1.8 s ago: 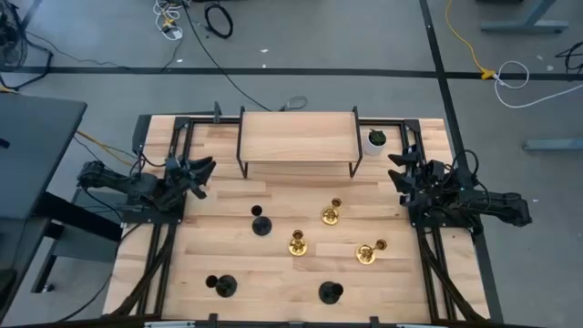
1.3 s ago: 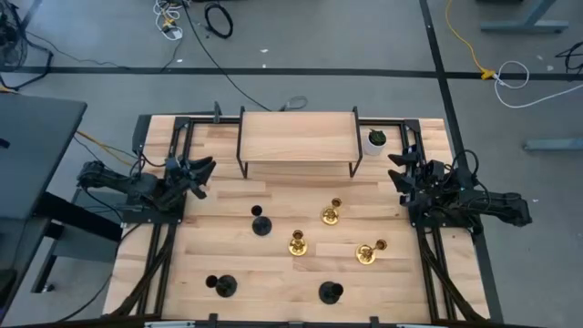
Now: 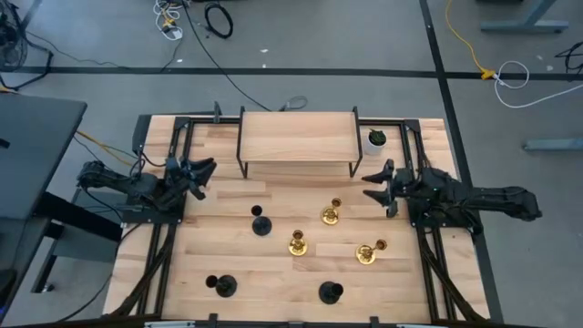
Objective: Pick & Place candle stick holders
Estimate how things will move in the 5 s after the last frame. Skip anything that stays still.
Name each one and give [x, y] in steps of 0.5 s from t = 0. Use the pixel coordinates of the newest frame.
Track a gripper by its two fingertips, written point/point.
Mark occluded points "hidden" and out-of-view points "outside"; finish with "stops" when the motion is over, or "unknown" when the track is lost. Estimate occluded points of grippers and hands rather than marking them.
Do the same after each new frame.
medium gold candlestick holder: [332, 211] [332, 211] [332, 211] [332, 211] [332, 211] [332, 211] [332, 211] [332, 205] [331, 177] [325, 147] [317, 119]
robot's right gripper: [361, 191]/[361, 180] [354, 200]/[354, 189] [349, 209]/[348, 197] [341, 212]/[340, 200] [327, 214]/[327, 201] [327, 207]/[327, 206] [327, 208]/[327, 208] [327, 203]/[327, 203] [323, 175]/[323, 175] [328, 132]/[328, 131] [313, 106]/[314, 106]

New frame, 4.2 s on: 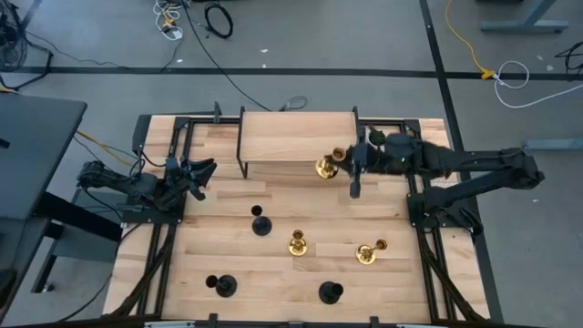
medium gold candlestick holder: [330, 163] [321, 136] [313, 108] [308, 101] [303, 105] [302, 106] stops
robot's right gripper: [325, 158]/[325, 157] [325, 121]/[325, 120] [307, 100]/[307, 100] [302, 94]/[302, 94] [297, 100]/[297, 99] [296, 100]/[296, 100] [295, 103]/[295, 102] [295, 105]/[295, 105] [294, 105]/[294, 105] [295, 105]/[297, 102] [293, 112]/[298, 101]

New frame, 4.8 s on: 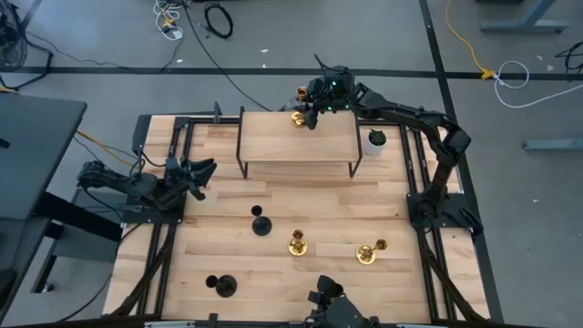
robot's right gripper: [293, 109]/[297, 101] [299, 111]/[304, 97] [321, 124]/[325, 109] [355, 165]/[354, 150] [380, 209]/[377, 194] [390, 245]/[383, 229] [390, 254]/[382, 239] [387, 266]/[376, 251] [378, 260]/[368, 243] [371, 265]/[362, 248] [366, 262]/[362, 254]

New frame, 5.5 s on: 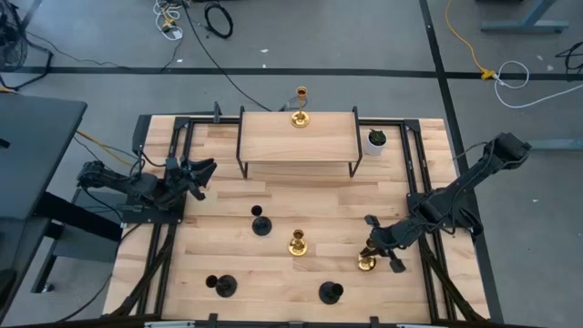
tall gold candlestick holder: [368, 256] [362, 251] [356, 207] [349, 163] [342, 125] [340, 105] [339, 101] [337, 101] [336, 105] [336, 106] [338, 109]
robot's right gripper: [362, 256]/[361, 255] [355, 250]/[355, 250] [348, 218]/[348, 217] [342, 160]/[343, 160] [332, 117]/[332, 117] [334, 101]/[334, 101] [335, 95]/[335, 94] [332, 97]/[332, 97] [331, 102]/[331, 101] [330, 104]/[331, 104] [334, 107]/[335, 106]

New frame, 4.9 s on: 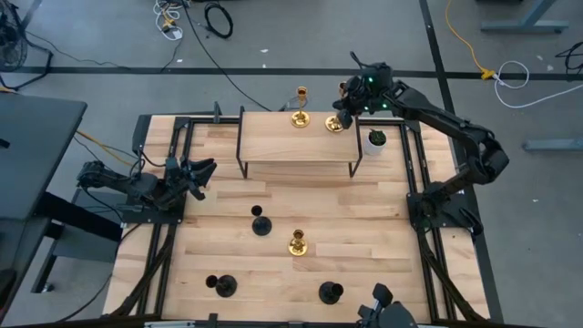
robot's right gripper: [333, 107]/[334, 107] [335, 104]/[335, 104] [332, 105]/[332, 105] [330, 105]/[331, 104] [330, 108]/[333, 105] [336, 109]/[340, 103] [352, 127]/[356, 120] [362, 177]/[360, 169] [371, 222]/[365, 212] [369, 266]/[362, 257] [360, 277]/[354, 267]

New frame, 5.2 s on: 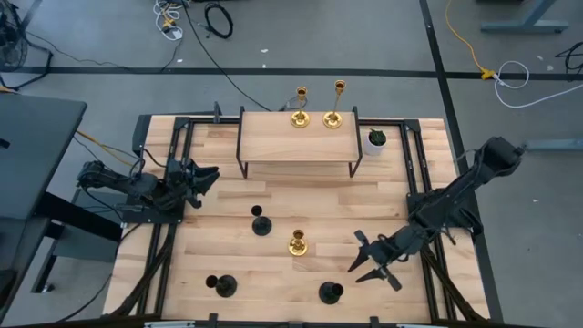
black candlestick holder: [331, 292] [331, 292] [331, 292] [331, 292] [332, 293] [332, 289] [335, 250] [341, 201] [343, 160] [341, 139] [338, 133]
robot's right gripper: [355, 283]/[349, 273] [346, 293]/[339, 283] [334, 302]/[327, 292] [332, 298]/[329, 295] [330, 296]/[330, 296] [330, 289]/[330, 289] [334, 247]/[334, 247] [341, 195]/[341, 195] [343, 153]/[343, 153] [339, 130]/[339, 129] [336, 122]/[336, 122]

